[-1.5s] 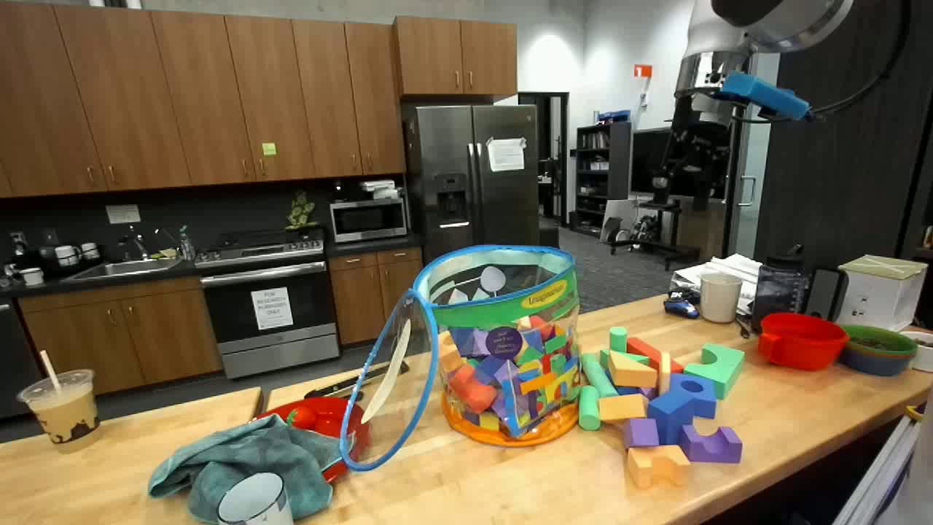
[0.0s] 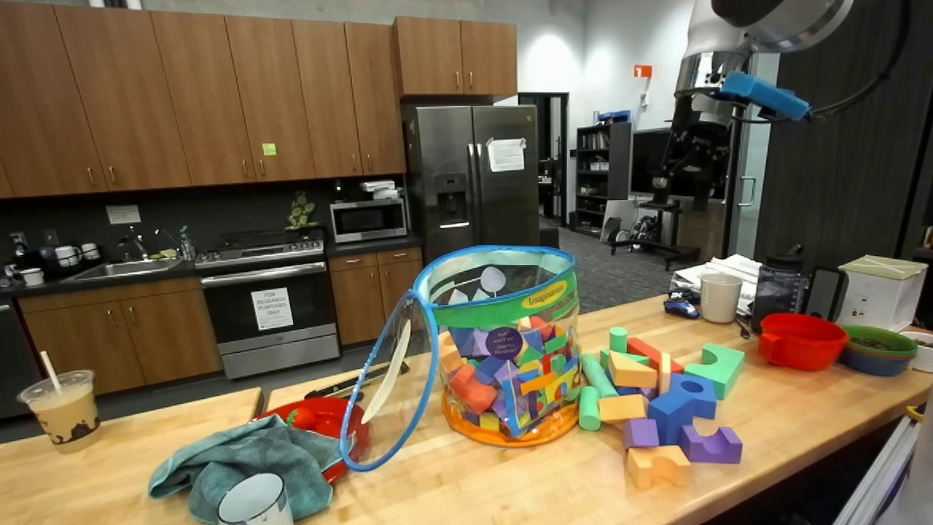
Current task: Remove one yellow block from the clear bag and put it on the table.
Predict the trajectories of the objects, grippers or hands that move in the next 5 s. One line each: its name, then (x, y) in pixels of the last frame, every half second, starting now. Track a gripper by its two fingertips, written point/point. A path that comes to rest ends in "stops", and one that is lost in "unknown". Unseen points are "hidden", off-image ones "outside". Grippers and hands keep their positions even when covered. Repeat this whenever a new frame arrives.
gripper: (695, 214)/(660, 208) (695, 214)/(660, 208) (695, 214)/(659, 209) (674, 201)/(644, 197) (616, 222)/(596, 220) (581, 239)/(573, 245) (552, 260)/(554, 276) (560, 271)/(567, 286) (551, 253)/(561, 266) (510, 261)/(523, 274) (492, 280)/(508, 293)

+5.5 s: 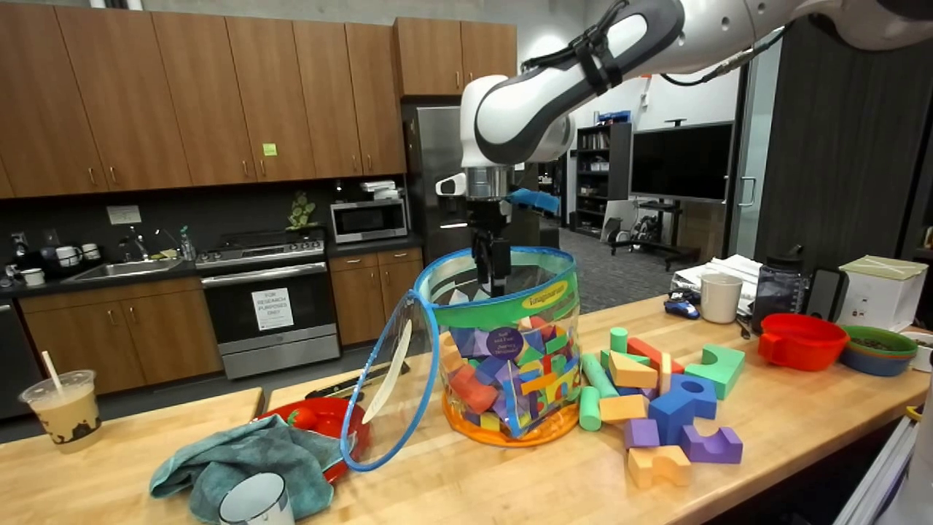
gripper: (484, 285)/(498, 299) (484, 289)/(498, 303) (497, 299)/(512, 316) (487, 312)/(501, 334) (496, 317)/(512, 339) (511, 303)/(528, 320) (509, 301)/(526, 319) (515, 314)/(533, 332) (514, 331)/(529, 352) (506, 340)/(519, 362) (508, 331)/(524, 354)

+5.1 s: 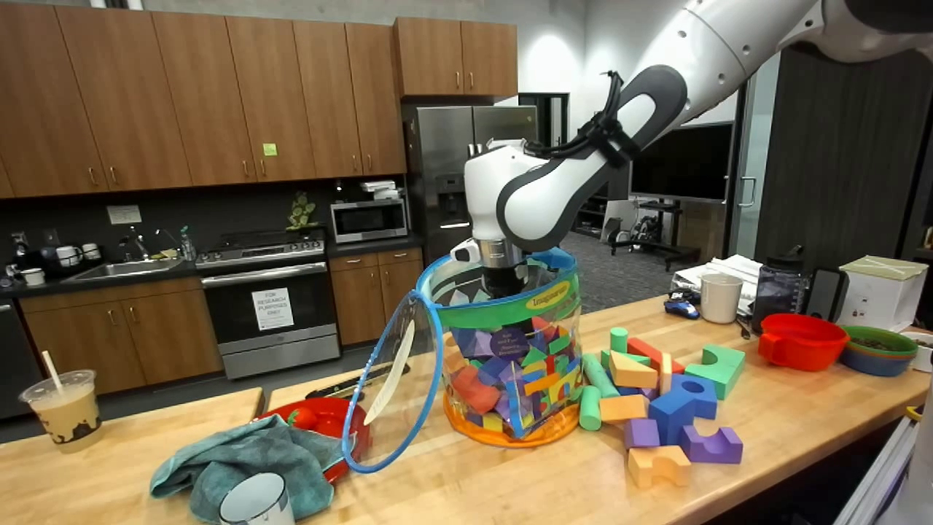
yellow foam block: hidden hidden hidden hidden (512, 305) (515, 280) (522, 246) (530, 209) (539, 206) (578, 231) (609, 269)
gripper: (509, 331)/(524, 354) (516, 343)/(527, 357) (517, 345)/(525, 357) (511, 330)/(519, 341) (507, 301)/(516, 309) (505, 270)/(512, 278) (515, 237)/(522, 244) (521, 197)/(528, 204) (530, 195)/(534, 204) (577, 217)/(576, 229) (621, 247)/(615, 261)

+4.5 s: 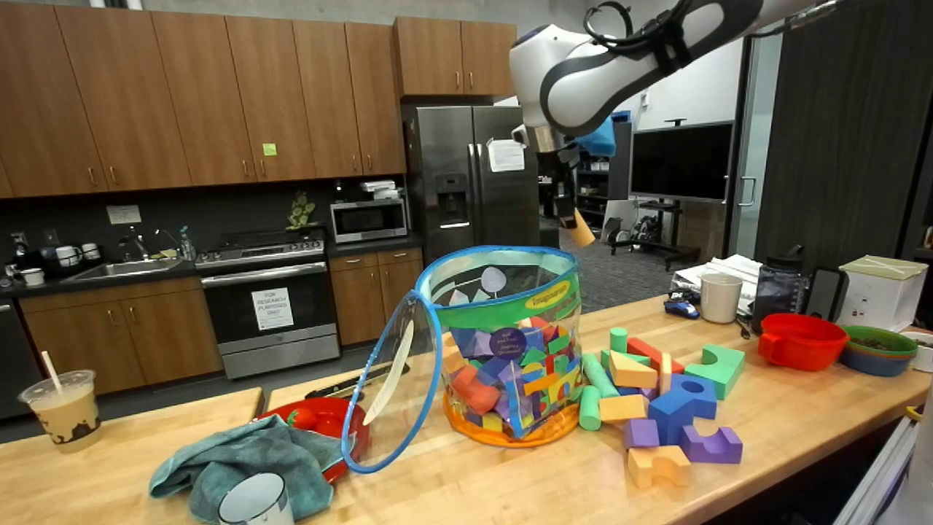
yellow foam block: (576, 229) (607, 267) (639, 304) (640, 325) (635, 323) (621, 328) (616, 338) (607, 347) (598, 354) (593, 357) (590, 359)
gripper: (573, 216)/(572, 227) (619, 244)/(613, 258) (643, 288)/(633, 303) (642, 309)/(629, 324) (638, 306)/(626, 320) (622, 309)/(611, 324) (620, 315)/(608, 332) (622, 306)/(603, 335) (615, 308)/(597, 336) (592, 291)/(577, 317) (571, 244)/(560, 267)

